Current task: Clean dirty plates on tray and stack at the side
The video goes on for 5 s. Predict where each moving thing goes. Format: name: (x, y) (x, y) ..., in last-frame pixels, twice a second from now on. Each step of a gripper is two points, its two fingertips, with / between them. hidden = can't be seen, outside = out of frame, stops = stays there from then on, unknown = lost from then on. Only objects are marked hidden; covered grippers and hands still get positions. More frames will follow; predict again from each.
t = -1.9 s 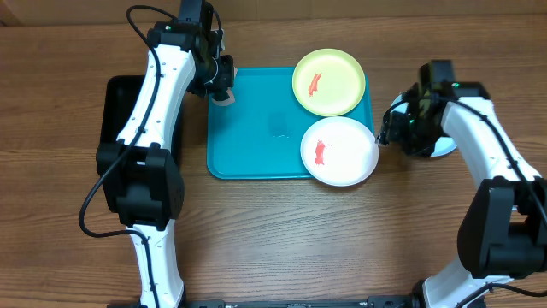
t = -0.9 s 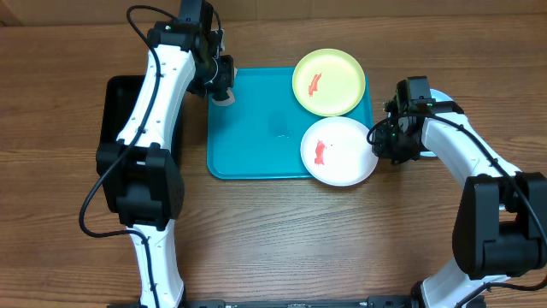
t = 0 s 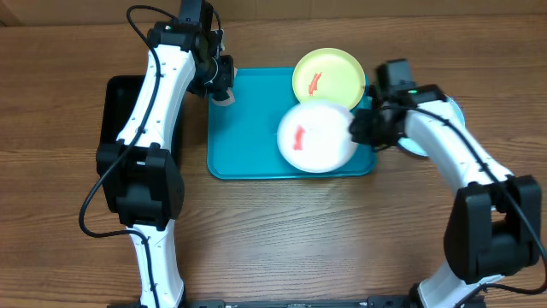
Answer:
white plate: (317, 137) (279, 137) (262, 136) (260, 134) (260, 132) (262, 130) (263, 130) (263, 129) (261, 133) (262, 130) (259, 135)
green and pink sponge: (224, 90) (224, 90) (228, 93) (234, 97) (239, 102) (243, 116) (257, 132) (250, 127) (241, 131) (269, 121) (240, 127)
robot's left gripper: (224, 87)/(224, 87) (224, 87)/(224, 87) (227, 88)/(228, 88) (236, 98)/(236, 98) (238, 101)/(238, 101) (240, 122)/(240, 122) (259, 134)/(259, 134) (256, 124)/(256, 124) (243, 135)/(243, 135) (273, 120)/(273, 120) (236, 131)/(236, 131)
robot's right gripper: (352, 137)/(352, 137) (302, 140)/(303, 140) (293, 136)/(304, 139) (294, 148)/(299, 150) (296, 143)/(296, 143) stops

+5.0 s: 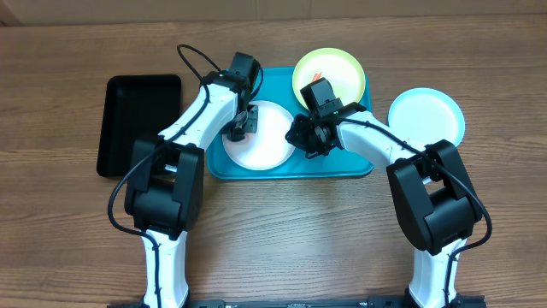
white plate: (259, 135) (260, 133) (261, 133) (260, 138) (264, 133) (281, 132) (291, 114) (299, 98) (294, 108) (362, 92) (415, 96)
green and pink sponge: (240, 127) (267, 130) (245, 123) (245, 135) (251, 114) (233, 100) (230, 101) (228, 101) (228, 101) (228, 102) (232, 103)
robot's left gripper: (236, 131)/(236, 131) (275, 139)/(275, 139) (236, 126)/(236, 126) (258, 147)/(258, 147) (250, 106)/(250, 106) (230, 102)/(231, 101) (228, 102)/(228, 102) (228, 102)/(228, 102) (228, 102)/(228, 102) (228, 103)/(228, 103) (235, 105)/(235, 105)
robot's right gripper: (296, 142)/(296, 142) (297, 142)/(297, 142) (296, 142)/(296, 142) (296, 143)/(296, 143) (296, 146)/(296, 146) (321, 130)/(321, 130) (334, 119)/(334, 119) (332, 111)/(332, 111) (332, 120)/(332, 120) (400, 108)/(400, 108) (470, 113)/(470, 113)

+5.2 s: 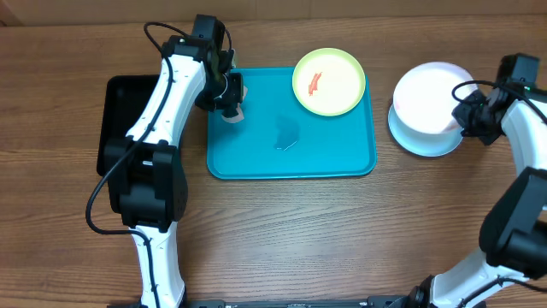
white plate: (436, 98) (428, 117) stops
yellow plate: (329, 82) (329, 82) (329, 82) (325, 92) (320, 103) (310, 115) (285, 127) (282, 129) (281, 124) (277, 125) (276, 125)
green and pink sponge: (234, 104) (233, 104) (233, 102) (234, 101) (234, 100) (234, 99) (235, 99) (236, 99) (242, 101) (260, 104) (259, 121)
robot's left gripper: (234, 105)/(234, 105) (233, 105)/(233, 105) (233, 102)/(234, 102) (234, 102)/(235, 102) (234, 101)/(234, 101) (234, 99)/(235, 99) (234, 99)/(235, 99) (236, 99)/(236, 99) (241, 100)/(242, 100) (263, 99)/(264, 99) (257, 121)/(257, 121)
robot's right gripper: (462, 124)/(462, 124) (444, 128)/(461, 146) (376, 83)/(393, 96) (354, 102)/(359, 106) (355, 112)/(355, 112) (340, 139)/(345, 141) (310, 151)/(318, 152) (314, 127)/(327, 129) (317, 129)/(317, 129) (313, 129)/(313, 129) (313, 129)/(313, 129)

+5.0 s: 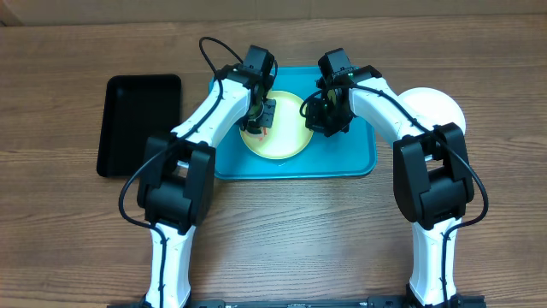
yellow plate: (276, 125) (278, 126) (278, 121) (274, 125) (270, 129) (268, 131) (268, 132) (268, 134) stops
green and pink sponge: (259, 121) (264, 126) (269, 119) (269, 123) (268, 127) (265, 128) (260, 126) (255, 123) (265, 134) (272, 134) (257, 131)
robot's left gripper: (257, 121)/(257, 121) (272, 132)/(272, 132) (267, 116)/(267, 117) (265, 144)/(265, 144) (279, 132)/(279, 132) (250, 126)/(250, 126) (292, 140)/(292, 140) (264, 122)/(264, 122) (262, 138)/(262, 138) (279, 134)/(279, 134) (240, 131)/(240, 131)
robot's right gripper: (313, 129)/(313, 129) (313, 130)/(313, 130) (313, 130)/(313, 130) (309, 137)/(309, 137) (308, 137)/(308, 137) stops

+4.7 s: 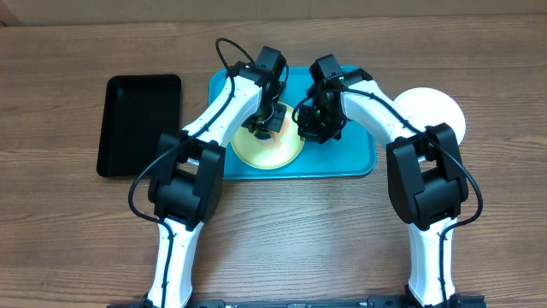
yellow plate: (268, 134) (266, 139) (268, 135) (266, 138) (267, 137) (268, 136) (282, 129) (313, 118) (333, 105) (339, 97) (355, 99)
green and pink sponge: (268, 127) (249, 134) (272, 138) (256, 132) (266, 129) (256, 112) (242, 94) (243, 95) (244, 100) stops
robot's left gripper: (264, 127)/(264, 127) (241, 140)/(241, 140) (276, 138)/(276, 138) (247, 124)/(247, 124) (275, 140)/(275, 140) (253, 119)/(253, 119) (239, 87)/(239, 87) (244, 94)/(244, 94) stops
robot's right gripper: (304, 139)/(304, 139) (303, 140)/(303, 140) (304, 140)/(304, 140) (303, 139)/(303, 139) (304, 140)/(304, 140) (304, 140)/(304, 140) (314, 140)/(314, 140) (354, 113)/(354, 113) (367, 110)/(367, 110) (370, 113)/(370, 113) (398, 103)/(398, 103)

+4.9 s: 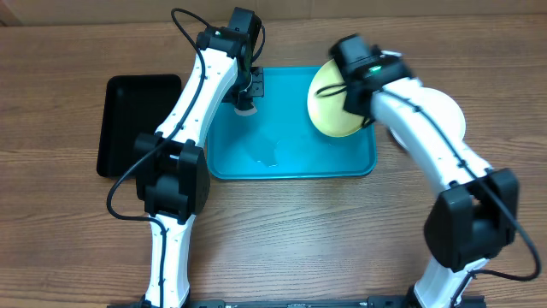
yellow plate: (341, 98) (394, 102) (438, 107) (426, 121) stops
green and pink sponge: (245, 100) (245, 100) (245, 101) (236, 104) (171, 108) (156, 119) (159, 130) stops
robot's left gripper: (246, 98)/(246, 98) (246, 97)/(246, 97) (246, 97)/(247, 97) (241, 103)/(241, 103) (166, 107)/(166, 107) (156, 136)/(156, 136) (122, 118)/(163, 108) (89, 72)/(144, 55) stops
robot's right gripper: (379, 106)/(379, 106) (471, 110)/(471, 110) (464, 136)/(464, 136) (443, 133)/(458, 146) (408, 99)/(442, 118) (387, 96)/(423, 112) (390, 96)/(426, 111) (420, 76)/(469, 94) (430, 90)/(481, 109) (420, 53)/(475, 57) (407, 114)/(463, 104)

